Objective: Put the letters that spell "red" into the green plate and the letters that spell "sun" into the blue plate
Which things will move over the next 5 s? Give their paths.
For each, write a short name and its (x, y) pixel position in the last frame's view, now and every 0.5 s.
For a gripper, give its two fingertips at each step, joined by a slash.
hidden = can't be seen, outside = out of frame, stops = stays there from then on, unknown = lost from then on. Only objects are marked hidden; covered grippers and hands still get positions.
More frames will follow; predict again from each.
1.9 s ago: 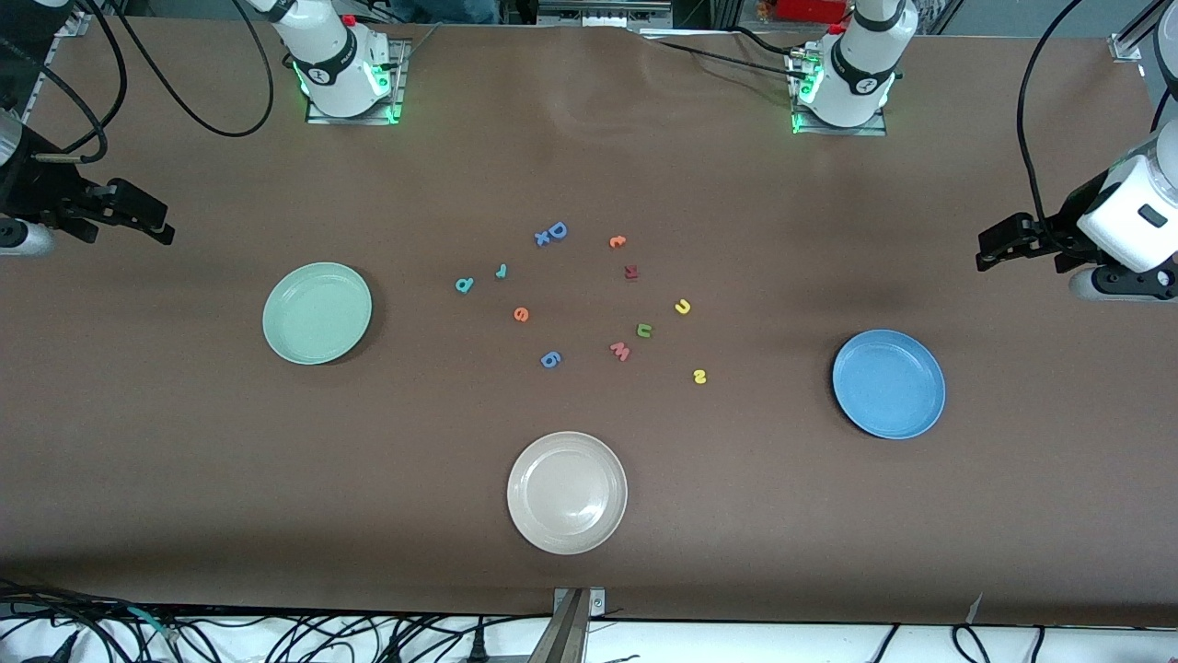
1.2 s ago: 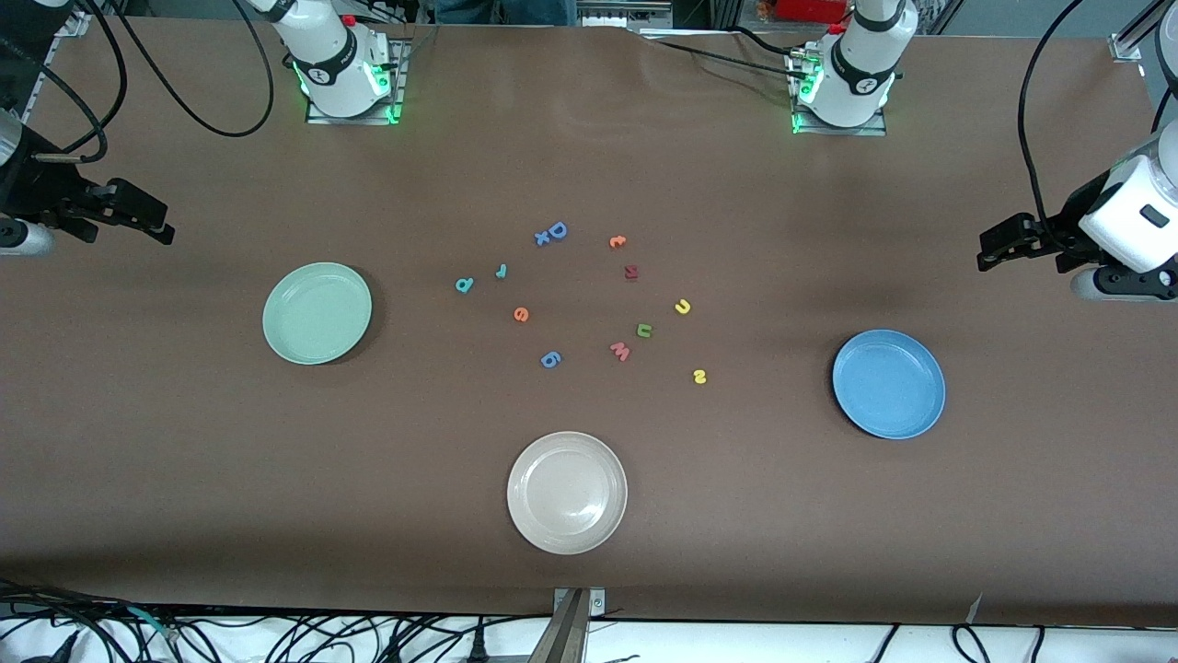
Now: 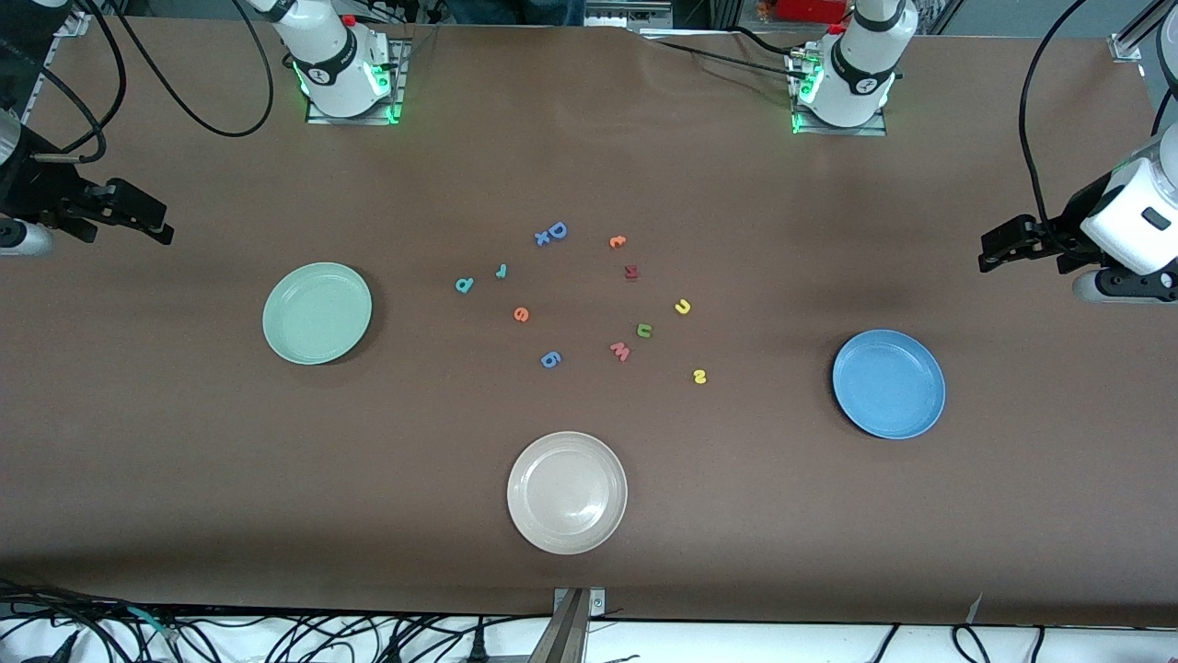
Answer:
robot's left gripper: (984, 264)/(1056, 266) (993, 265)/(1066, 265) (995, 265)/(1067, 265) (995, 265)/(1067, 265) (995, 265)/(1067, 265) (995, 265)/(1067, 265) (984, 273)/(1054, 273) (910, 305)/(973, 311) (855, 322)/(918, 332) (769, 359)/(827, 360) (705, 383)/(757, 377)
robot's right gripper: (97, 236)/(167, 238) (96, 237)/(166, 239) (95, 238)/(166, 240) (95, 238)/(166, 240) (113, 237)/(184, 237) (145, 244)/(213, 242) (281, 250)/(343, 259) (392, 265)/(441, 286) (424, 275)/(461, 296) (448, 272)/(479, 291) (456, 280)/(471, 289)

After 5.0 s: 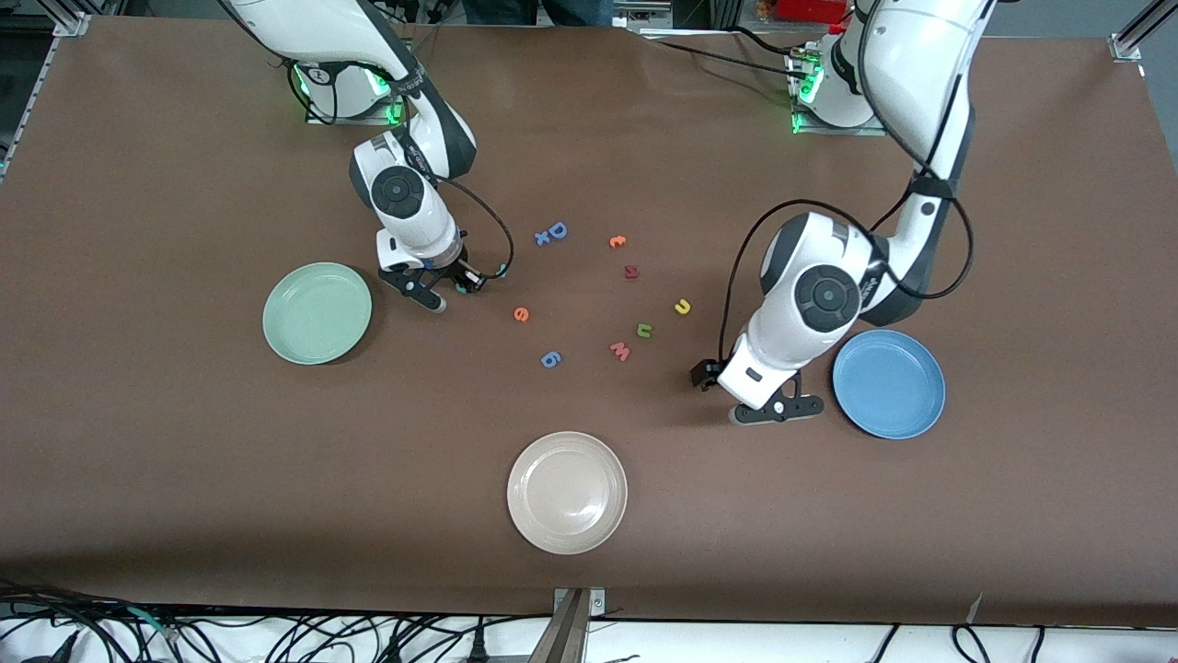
teal letter d: (464, 284) hidden hidden hidden hidden (339, 306) stops
robot's left gripper: (704, 383)/(755, 378) (681, 391)/(729, 388) (673, 384)/(719, 383) (675, 379)/(719, 380) (680, 379)/(713, 380) (691, 377)/(704, 378) (701, 370)/(712, 370) (784, 371)/(796, 372) (872, 373)/(884, 377) (873, 372)/(915, 385) (826, 369)/(876, 377)
robot's right gripper: (456, 281)/(470, 289) (439, 290)/(450, 297) (343, 299)/(356, 304) (320, 296)/(341, 303) (318, 288)/(363, 305) (414, 283)/(452, 306) (490, 303)/(520, 324) (505, 307)/(534, 326) (518, 312)/(530, 321) (483, 317)/(494, 325) (369, 310)/(383, 318)

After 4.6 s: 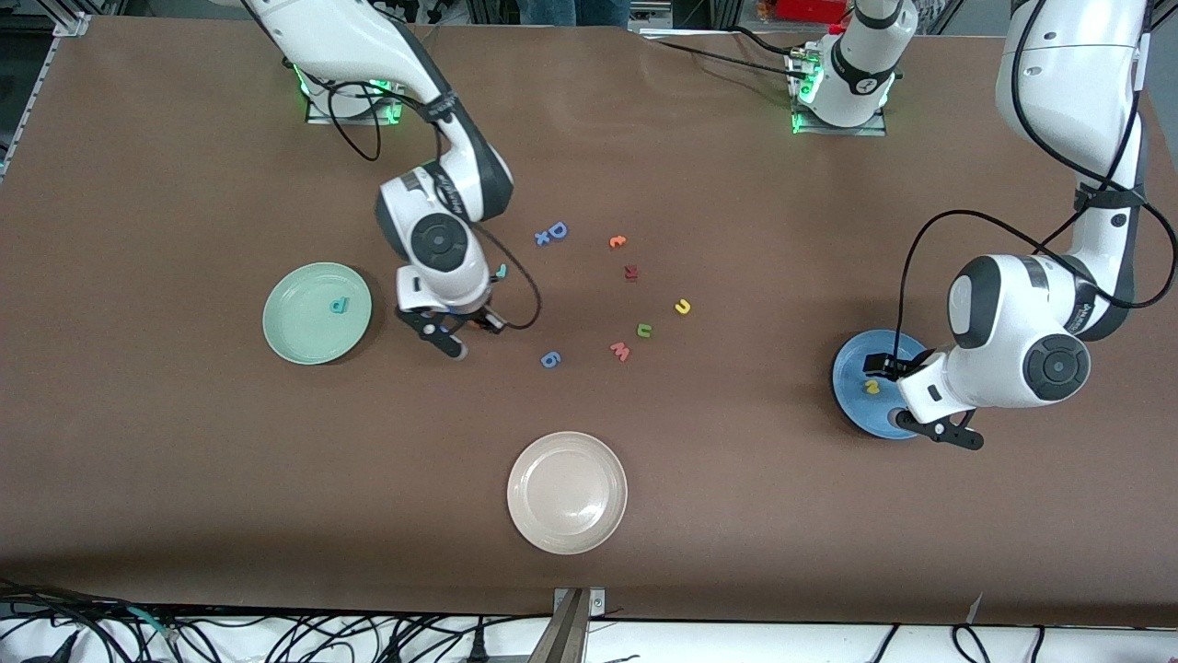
robot's left gripper: (871, 371)/(917, 386) (818, 368)/(869, 375) (758, 354)/(808, 353) (698, 338)/(747, 334) (678, 318)/(724, 308) (671, 311)/(716, 300) (668, 311)/(708, 301) (673, 310)/(693, 306) (676, 310)/(690, 307) (714, 325)/(729, 322) (793, 349)/(809, 350)
robot's right gripper: (471, 315)/(482, 324) (356, 310)/(369, 317) (297, 301)/(311, 308) (293, 297)/(320, 312) (337, 287)/(376, 312) (435, 273)/(473, 288) (477, 268)/(510, 275) (481, 269)/(510, 274) (494, 272)/(502, 274) (477, 274)/(486, 276) (380, 282)/(389, 283)

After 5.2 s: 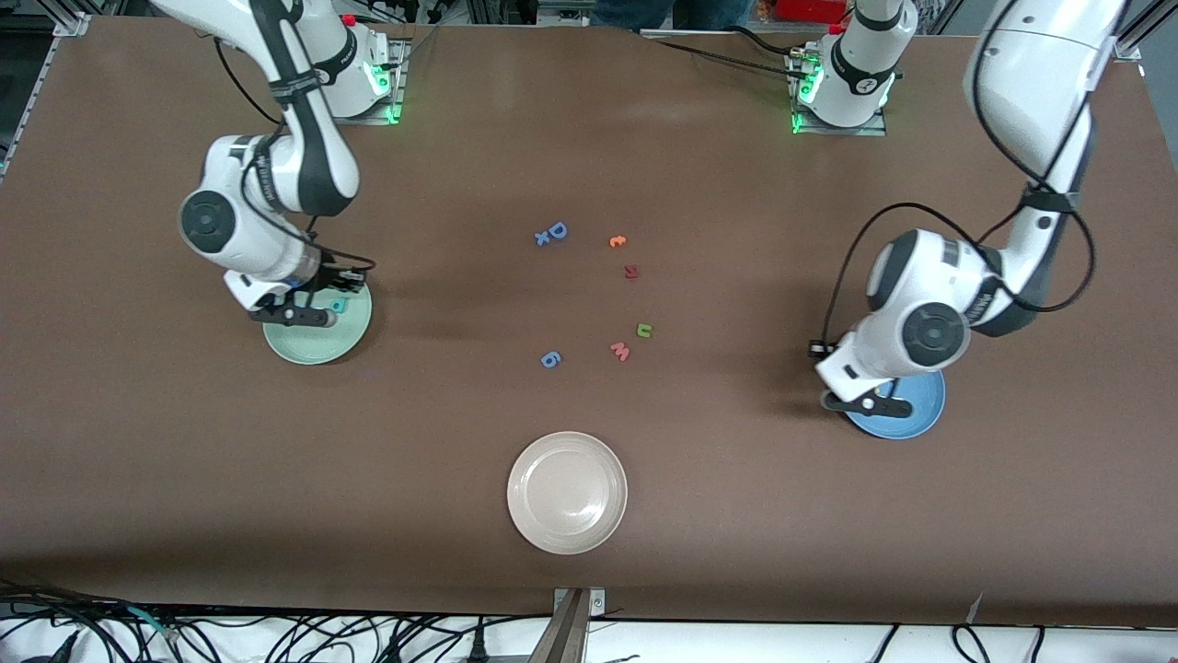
robot's left gripper: (828, 357)/(845, 359) (872, 367)/(898, 375) (838, 367)/(888, 383) (717, 351)/(768, 359) (643, 323)/(690, 330) (633, 325)/(680, 331) (627, 332)/(673, 339) (627, 325)/(671, 333) (632, 326)/(668, 333) (637, 329)/(664, 334) (635, 327)/(655, 331)
robot's right gripper: (342, 288)/(351, 288) (281, 287)/(291, 287) (268, 293)/(305, 293) (242, 288)/(292, 286) (167, 281)/(226, 276) (132, 256)/(201, 254) (130, 257)/(201, 255) (128, 267)/(200, 265) (106, 280)/(178, 276) (103, 220)/(170, 217) (84, 223)/(156, 223)

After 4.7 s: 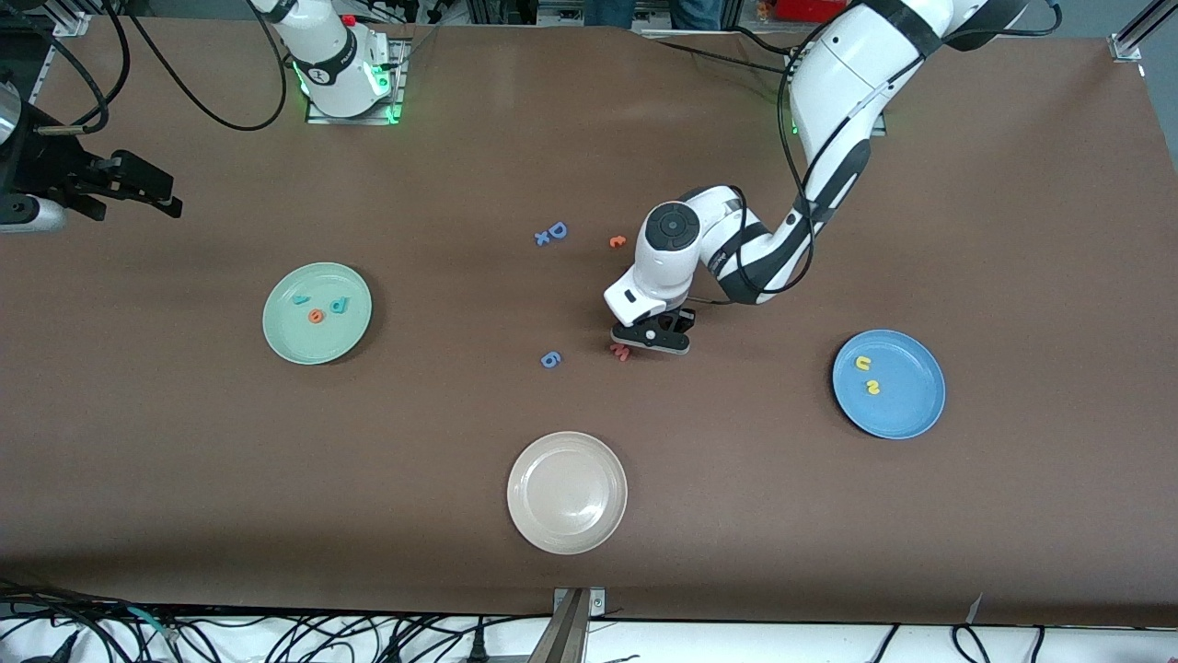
robot's left gripper: (636, 328)/(661, 333) (637, 328)/(653, 331) (649, 333)/(663, 335) (721, 354)/(736, 357) (837, 377)/(852, 381) (892, 381)/(917, 388) (935, 357)/(995, 369) (1010, 324)/(1084, 329) (993, 280)/(1067, 281) (1006, 262)/(1079, 262) (998, 267)/(1069, 266)
robot's right gripper: (106, 214)/(176, 212) (76, 232)/(147, 233) (77, 232)/(149, 233) (80, 234)/(152, 235) (87, 250)/(158, 250) stops

